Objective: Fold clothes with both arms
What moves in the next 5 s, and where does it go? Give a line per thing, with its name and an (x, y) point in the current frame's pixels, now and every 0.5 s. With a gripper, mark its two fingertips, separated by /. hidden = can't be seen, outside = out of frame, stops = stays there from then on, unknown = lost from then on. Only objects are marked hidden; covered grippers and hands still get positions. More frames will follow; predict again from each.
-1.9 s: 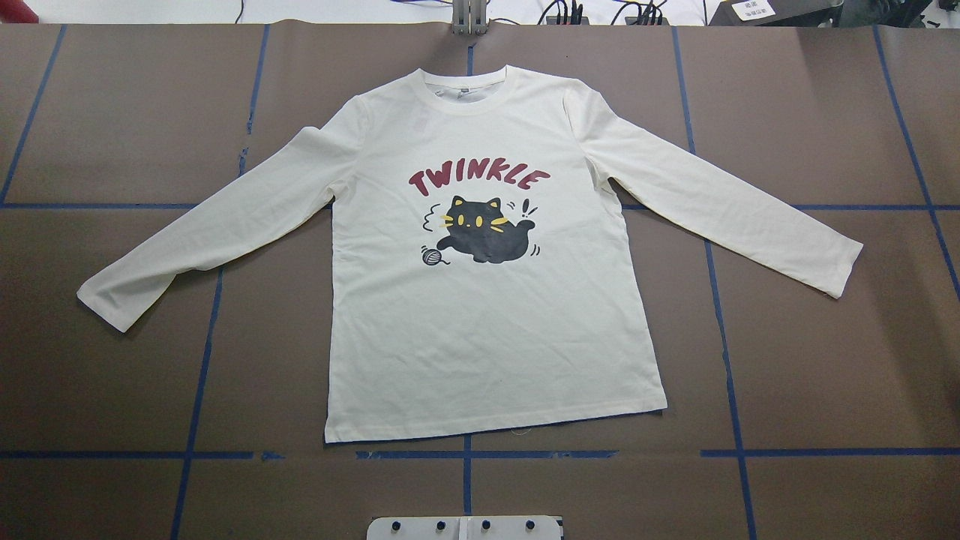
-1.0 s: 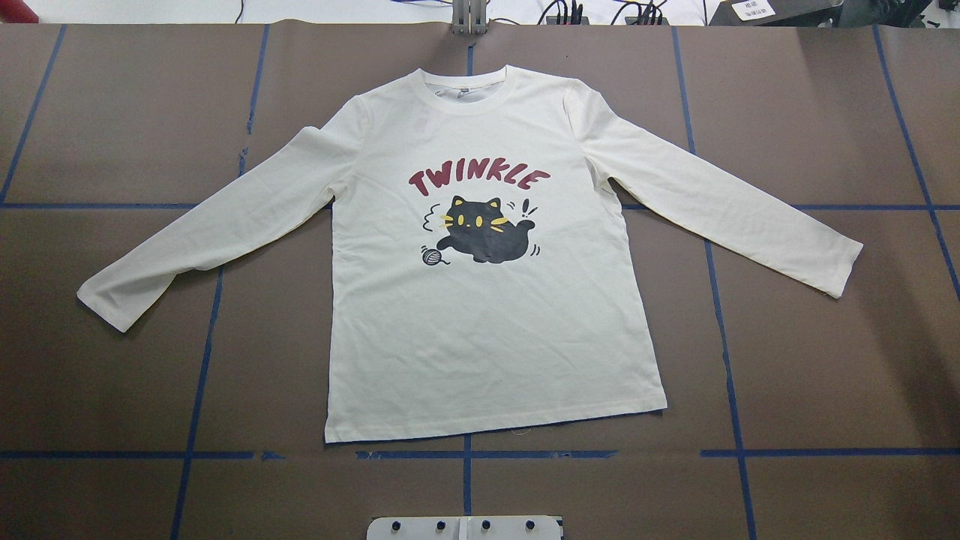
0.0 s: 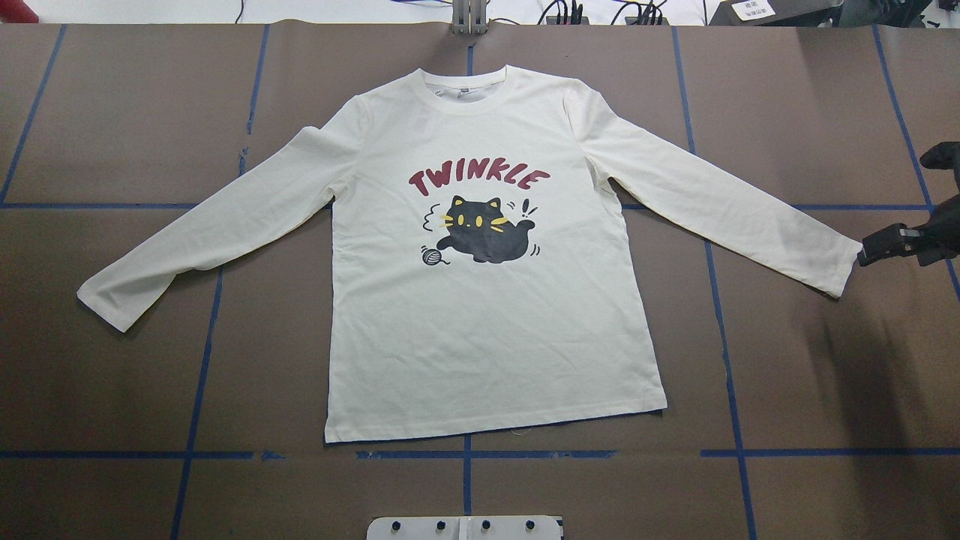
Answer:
white long-sleeve cat shirt: (474, 253) (474, 253) (474, 253) (474, 253) (474, 253) (474, 253) (473, 253) (470, 253) (458, 253) (449, 255) (445, 257)
robot's right gripper: (862, 260)/(918, 260) (834, 251)/(887, 251) (829, 250)/(881, 251) (826, 259)/(878, 259) (819, 268)/(870, 267) (822, 275)/(854, 275) (824, 269)/(830, 269) (799, 241)/(801, 241) (681, 149)/(683, 149) (476, 74)/(477, 74) (363, 168)/(365, 167)

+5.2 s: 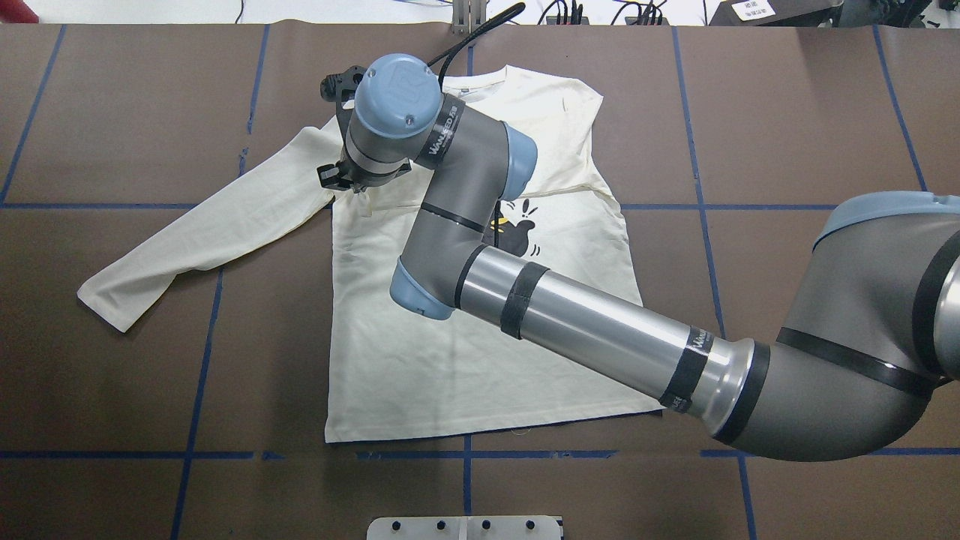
robot's left gripper: outside outside outside outside (2, 236)/(60, 220) (68, 286)/(122, 261) (70, 296)/(123, 272) (78, 310)/(131, 288) (83, 315)/(133, 295) (86, 315)/(131, 297) (92, 313)/(127, 298)
robot's right gripper: (358, 186)/(359, 186) (325, 208)/(331, 207) (303, 212)/(350, 203) (379, 190)/(438, 185) (531, 169)/(589, 166) (641, 164)/(699, 162) (652, 165)/(710, 163) stops

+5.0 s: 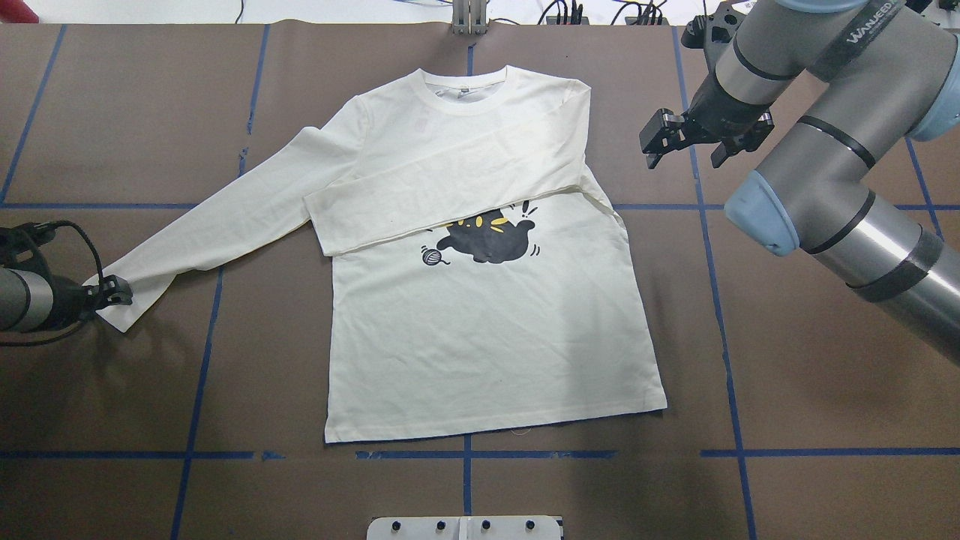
white long-sleeve cat shirt: (442, 260) (442, 260) (444, 260) (446, 260) (457, 258) (466, 258) (476, 258) stops
robot's left gripper: (92, 312)/(127, 299) (104, 308)/(122, 301) (115, 304)/(116, 304) (129, 301)/(130, 300) (187, 223)/(187, 222) (321, 114)/(321, 114) (491, 66)/(491, 66) (546, 121)/(547, 120) (582, 167)/(605, 145) (538, 187)/(584, 154) (434, 210)/(488, 190)
robot's right gripper: (651, 165)/(710, 164) (652, 166)/(712, 165) (655, 167)/(714, 165) (675, 172)/(734, 171) (729, 186)/(790, 187) (804, 208)/(868, 208) (823, 215)/(887, 214) (823, 215)/(888, 215) (820, 213)/(884, 213) (803, 216)/(866, 218) (727, 250)/(787, 257)

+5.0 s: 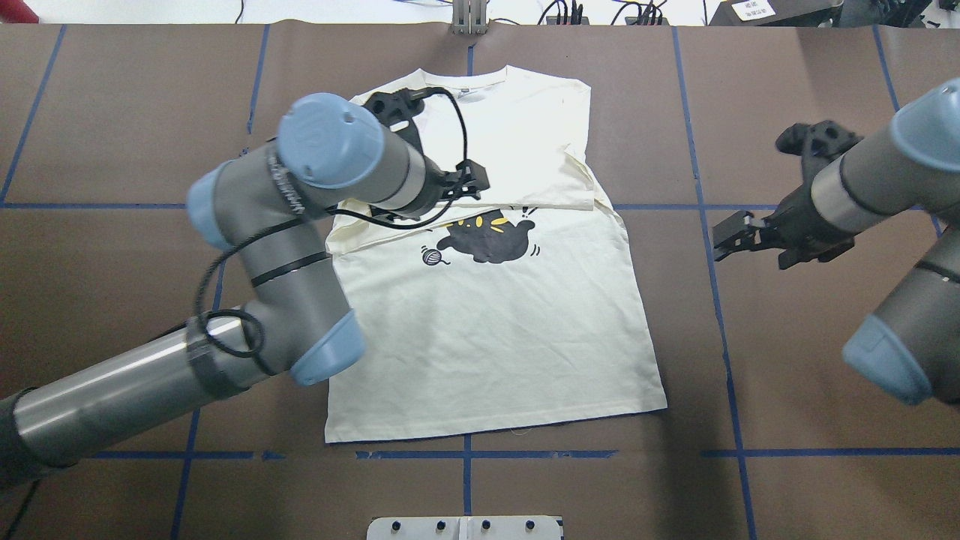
robot's left gripper: (423, 212)/(478, 193) (310, 227)/(375, 219) (298, 229)/(363, 223) (297, 230)/(363, 223) (297, 230)/(362, 223) (297, 230)/(362, 223) (297, 231)/(363, 224) (289, 241)/(353, 234) (289, 342)/(348, 326) (311, 433)/(365, 415) (310, 433)/(357, 417)
robot's right gripper: (718, 256)/(779, 263) (634, 344)/(692, 350) (620, 388)/(677, 393) (623, 395)/(678, 399) (637, 404)/(660, 406) (643, 402)/(653, 403) (646, 398)/(654, 398) (648, 394)/(650, 394) (643, 384)/(645, 384) (645, 376)/(646, 376) (645, 373)/(646, 374)

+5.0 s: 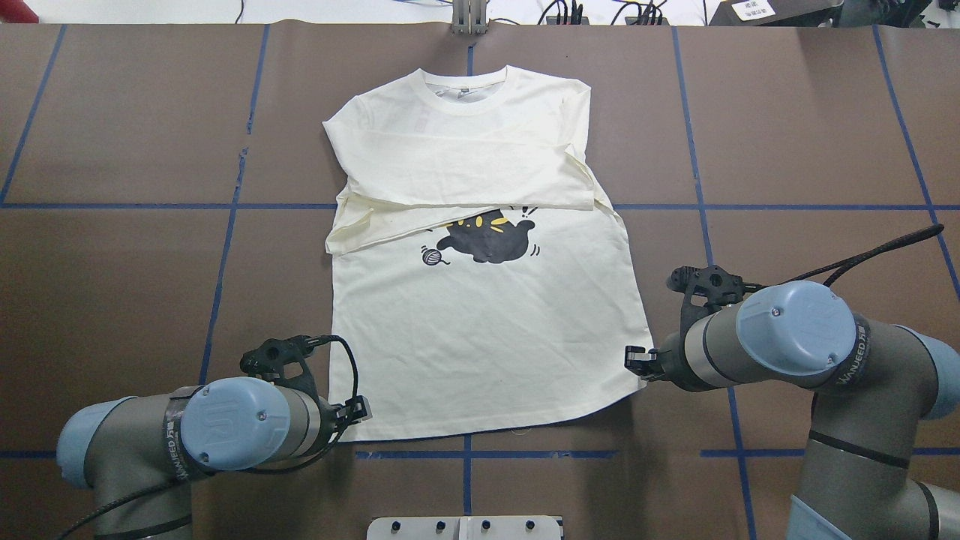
white long-sleeve cat shirt: (480, 256) (480, 256) (480, 256) (480, 256) (480, 256) (480, 256) (481, 260) (490, 294) (491, 335) (487, 322) (483, 275)
robot's left gripper: (310, 432)/(356, 416) (309, 424)/(351, 409) (313, 427)/(351, 414) (321, 427)/(348, 417) (329, 426)/(343, 421) (335, 426)/(337, 425) (329, 423)/(330, 423) (319, 430)/(321, 430) (293, 485)/(294, 485) (311, 468)/(312, 468) (297, 339)/(299, 339)
robot's right gripper: (645, 373)/(646, 373) (645, 372)/(647, 372) (646, 370)/(647, 370) (647, 368)/(648, 368) (647, 367)/(649, 368) (647, 366)/(649, 367) (657, 376)/(658, 377) (683, 422)/(685, 422) (690, 481)/(692, 482) (666, 413)/(668, 414) (665, 277)/(666, 277)

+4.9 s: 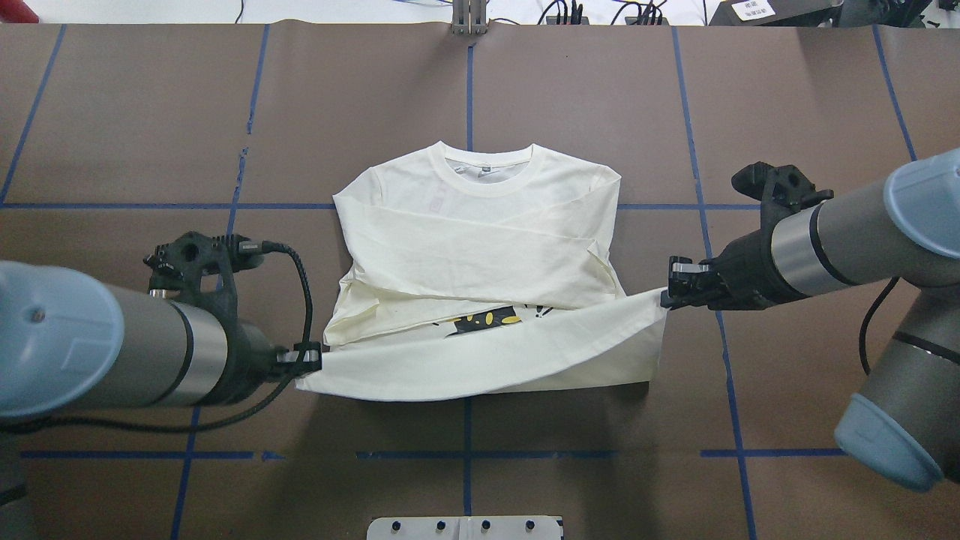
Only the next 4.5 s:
white long-sleeve cat shirt: (483, 279) (482, 261) (480, 248) (482, 242) stops
robot's left gripper: (300, 366)/(302, 366) (299, 266)/(300, 265) (299, 203)/(301, 202) (321, 173)/(322, 172) (322, 173)/(323, 173) (337, 169)/(338, 168) (332, 167)/(351, 162) (305, 166)/(361, 152) (303, 172)/(362, 157) (306, 177)/(364, 163)
robot's right gripper: (663, 299)/(664, 300) (650, 210)/(651, 210) (639, 156)/(640, 156) (631, 145)/(632, 145) (631, 158)/(632, 159) (615, 160)/(616, 161) (598, 162)/(617, 170) (589, 184)/(637, 203) (599, 248)/(648, 262) (603, 273)/(650, 286)

